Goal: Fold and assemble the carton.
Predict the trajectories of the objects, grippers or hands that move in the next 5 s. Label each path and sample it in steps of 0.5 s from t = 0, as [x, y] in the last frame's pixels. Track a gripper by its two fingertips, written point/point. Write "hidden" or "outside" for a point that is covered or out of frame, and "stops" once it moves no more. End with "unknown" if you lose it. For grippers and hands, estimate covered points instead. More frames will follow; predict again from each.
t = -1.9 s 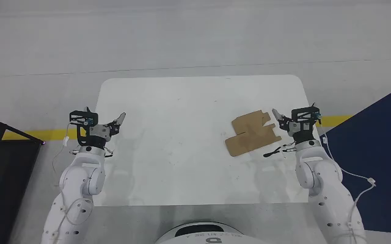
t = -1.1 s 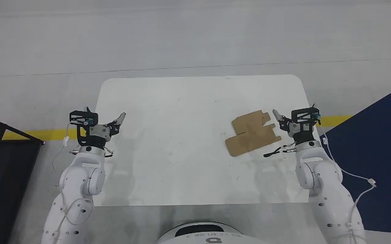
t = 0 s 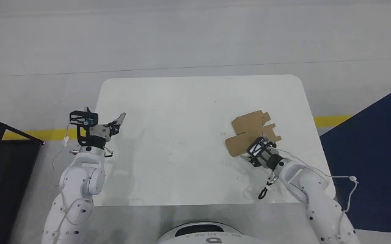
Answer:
brown cardboard carton: [252, 134] [252, 134] [252, 134] [253, 134] [254, 135] [262, 137] [264, 138] [264, 138] [272, 134] [276, 131] [275, 124]
robot's right gripper: [240, 157]/[264, 132] [231, 156]/[256, 132] [253, 142]/[284, 125] [236, 137]/[265, 121] [230, 136]/[259, 120] [246, 148]/[274, 130] [254, 147]/[284, 130] [250, 151]/[280, 135] [275, 148]/[305, 138] [282, 146]/[303, 138] [292, 133]/[293, 133]

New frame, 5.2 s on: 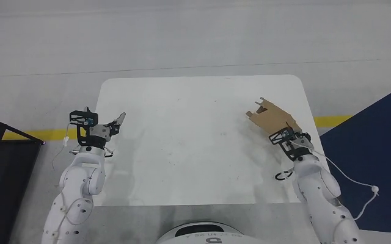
brown cardboard carton: [275, 120] [256, 115] [238, 110] [217, 107] [211, 104] [217, 99] [229, 102] [245, 101] [241, 92] [237, 82] [226, 83]
robot's left gripper: [86, 109]/[127, 114] [86, 109]/[127, 114] [86, 109]/[127, 114] [86, 109]/[127, 114] [86, 109]/[127, 114] [131, 106]/[164, 128] [161, 101]/[187, 137] [161, 101]/[188, 136] [160, 102]/[185, 138] [175, 119]/[190, 152] [177, 118]/[185, 144]
robot's right gripper: [293, 127]/[293, 127] [302, 120]/[302, 120] [262, 101]/[262, 100] [235, 108]/[235, 108] [231, 96]/[231, 96] [229, 97]/[229, 97] [232, 102]/[232, 101] [235, 108]/[235, 108] [235, 105]/[235, 105] [256, 89]/[257, 88] [259, 90]/[260, 90]

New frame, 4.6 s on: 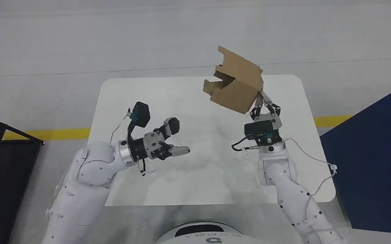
brown cardboard carton: [236, 81] [223, 83] [210, 86] [207, 94] [200, 91] [192, 94] [188, 98] [177, 86] [142, 55] [173, 77] [179, 80]
robot's left gripper: [178, 122]/[189, 152] [182, 122]/[189, 147] [198, 117]/[187, 121] [203, 110]/[203, 112] [195, 107]/[195, 107] [179, 119]/[179, 120] [177, 116]/[177, 116] [134, 85]/[133, 85] [132, 77]/[132, 77] [157, 88]/[157, 88] [142, 75]/[141, 74]
robot's right gripper: [260, 88]/[261, 88] [258, 90]/[258, 90] [236, 95]/[236, 95] [231, 97]/[231, 97] [232, 99]/[258, 94] [262, 114]/[306, 104] stops

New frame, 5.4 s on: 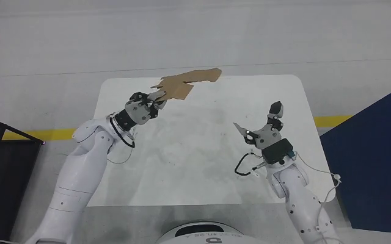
brown cardboard carton: [183, 83] [182, 84] [186, 106] [186, 113] [188, 109] [197, 103] [198, 98] [198, 105] [195, 114] [192, 116] [189, 116]
robot's left gripper: [168, 93]/[168, 93] [175, 93]/[175, 93] [184, 115]/[184, 115] [184, 122]/[184, 121] [170, 113]/[165, 94] [157, 115]/[133, 85] [174, 119]/[157, 90] [174, 119]/[164, 88] [178, 121]/[178, 102] [173, 112]/[174, 100] [174, 109]/[175, 104]
robot's right gripper: [232, 124]/[276, 101] [211, 128]/[245, 98] [207, 122]/[223, 102] [209, 117]/[210, 115] [209, 115]/[209, 114] [212, 111]/[212, 111] [216, 105]/[216, 105] [218, 110]/[219, 110] [217, 116]/[217, 115] [217, 121]/[217, 121] [213, 124]/[213, 124]

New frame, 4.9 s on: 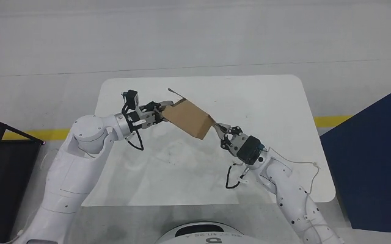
brown cardboard carton: [189, 117] [191, 114] [193, 112] [201, 105] [210, 100] [211, 105] [211, 112] [216, 112] [220, 112] [213, 103] [217, 93]
robot's left gripper: [173, 111]/[174, 102] [175, 107]/[175, 107] [175, 107]/[175, 107] [169, 119]/[167, 94] [195, 123]/[196, 95] [197, 124]/[204, 97] [194, 132]/[201, 105] [180, 128]/[162, 94] [172, 126]/[144, 93] [182, 123]/[161, 89] [175, 118]/[147, 86]
robot's right gripper: [214, 123]/[214, 123] [214, 122]/[217, 118] [217, 120]/[218, 120] [231, 110]/[231, 109] [232, 109]/[233, 109] [233, 118]/[233, 118] [236, 119]/[236, 119] [255, 121]/[255, 120] [254, 120]/[254, 120] [232, 111]/[232, 111] [235, 107]/[235, 107]

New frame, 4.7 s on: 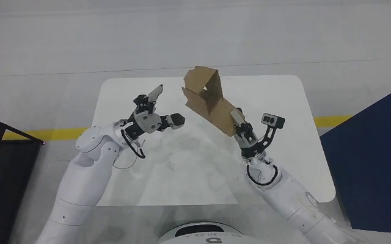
brown cardboard carton: [211, 99] [221, 89] [226, 84] [218, 91] [214, 95] [212, 101] [211, 107] [210, 113] [209, 120] [208, 128] [215, 129]
robot's left gripper: [184, 120]/[161, 85] [171, 121]/[143, 90] [165, 119]/[133, 90] [168, 122]/[137, 93] [176, 119]/[151, 88] [185, 111]/[170, 79] [175, 111]/[165, 87] [194, 115]/[196, 93] [192, 117]/[193, 92] [204, 127]/[220, 108] [212, 130]/[232, 116]
robot's right gripper: [231, 109]/[231, 109] [234, 107]/[234, 107] [240, 103]/[240, 103] [221, 111]/[221, 112] [214, 119]/[213, 119] [214, 128]/[214, 129] [212, 130]/[212, 131] [200, 136]/[199, 137] [209, 138]/[209, 139] [197, 151]/[197, 152] [202, 146]/[201, 146]

